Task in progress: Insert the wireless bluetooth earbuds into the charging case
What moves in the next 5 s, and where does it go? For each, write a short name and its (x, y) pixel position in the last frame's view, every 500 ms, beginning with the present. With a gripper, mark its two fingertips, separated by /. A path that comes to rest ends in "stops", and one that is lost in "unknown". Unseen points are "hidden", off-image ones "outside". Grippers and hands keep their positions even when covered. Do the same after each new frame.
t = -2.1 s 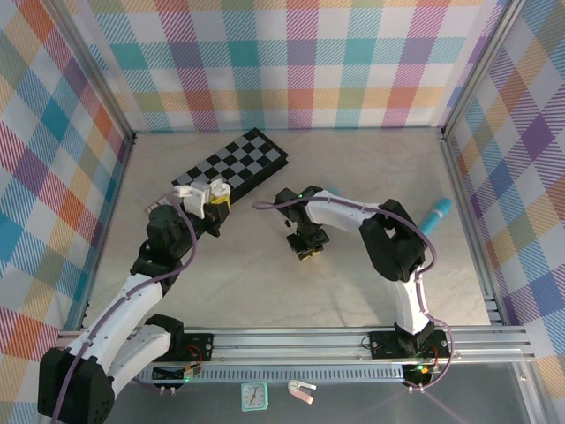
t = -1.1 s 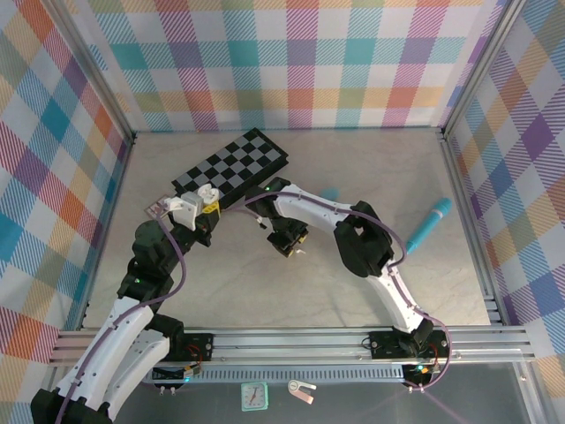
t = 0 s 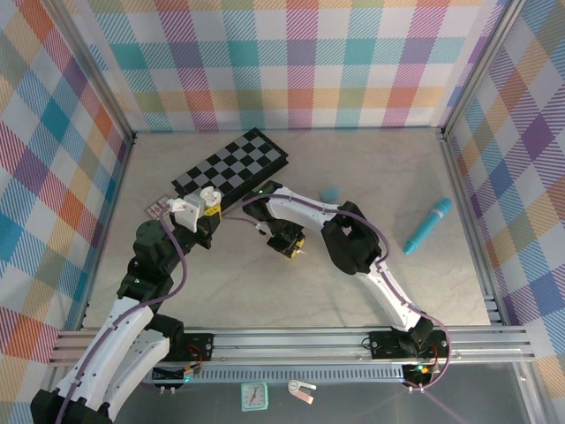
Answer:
white round charging case: (210, 196) (229, 200) (248, 204) (269, 208) (289, 208) (293, 202) (294, 202) (293, 201) stops
white wireless earbud: (300, 252) (309, 241) (318, 231) (323, 224) hidden hidden hidden hidden hidden hidden hidden
robot's left gripper: (212, 203)/(217, 205) (214, 203)/(218, 206) (235, 206)/(239, 209) (271, 217)/(274, 221) (290, 215)/(293, 219) (295, 208)/(298, 212) stops
robot's right gripper: (296, 253)/(300, 247) (299, 253)/(301, 249) (312, 234)/(316, 231) (314, 213)/(319, 212) (307, 204)/(312, 202) (297, 197)/(302, 196) (293, 194)/(297, 193) (292, 194)/(296, 193) (291, 195)/(295, 194) (290, 197)/(294, 196) (291, 201)/(296, 200)

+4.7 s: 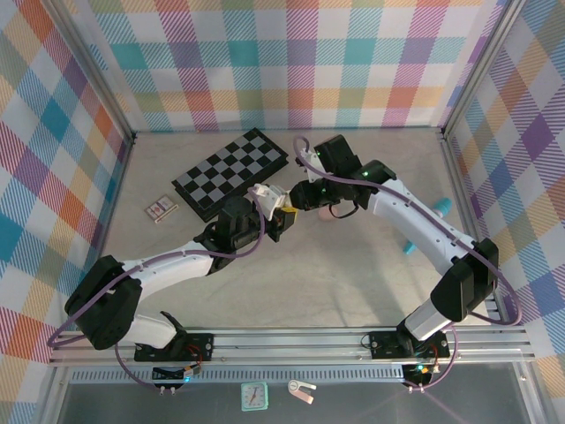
white round charging case: (290, 200) (290, 197) (294, 197) (297, 196) (297, 196) (297, 196) (300, 205) (299, 208) (299, 211) (301, 217) (302, 222)
robot's left gripper: (293, 206)/(296, 209) (293, 204)/(296, 207) (298, 205)/(301, 208) (299, 204)/(302, 208) (299, 205)/(302, 208) (300, 204)/(303, 208) (303, 211)/(305, 216) (299, 211)/(302, 215) (296, 211)/(298, 215) (300, 220)/(301, 226) (302, 224)/(302, 229)
robot's right gripper: (292, 201)/(296, 200) (292, 201)/(301, 199) (307, 194)/(318, 193) (304, 199)/(316, 198) (298, 203)/(311, 202) (298, 198)/(314, 196) (295, 191)/(313, 192) (297, 198)/(316, 199) (309, 214)/(328, 198) (312, 237)/(315, 204) (306, 230)/(307, 212)

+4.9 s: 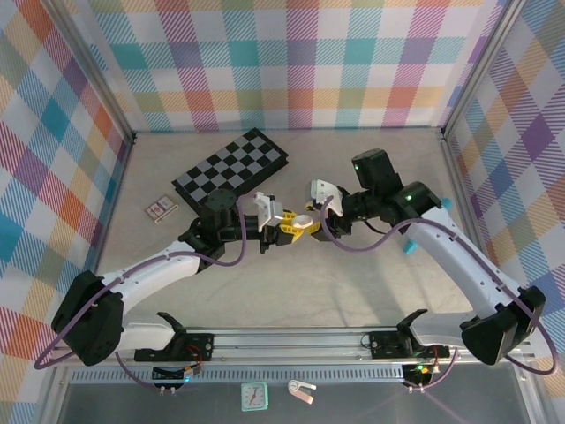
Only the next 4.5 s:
white round charging case: (302, 222) (301, 221) (301, 223) (302, 228) (300, 233) (302, 231) stops
robot's left gripper: (302, 224)/(302, 229) (302, 224)/(302, 229) (297, 213)/(301, 236) (274, 218)/(286, 251) (271, 228)/(283, 260) (267, 227)/(281, 257) (206, 203)/(237, 214) (185, 215)/(215, 217) (179, 203)/(209, 201) (180, 206)/(210, 204)
robot's right gripper: (306, 230)/(307, 210) (306, 227)/(306, 217) (310, 224)/(311, 217) (309, 225)/(311, 221) (302, 232)/(305, 230) (302, 234)/(311, 228) (334, 201)/(361, 190) (380, 207)/(410, 209) (374, 205)/(403, 207) (375, 204)/(404, 205)

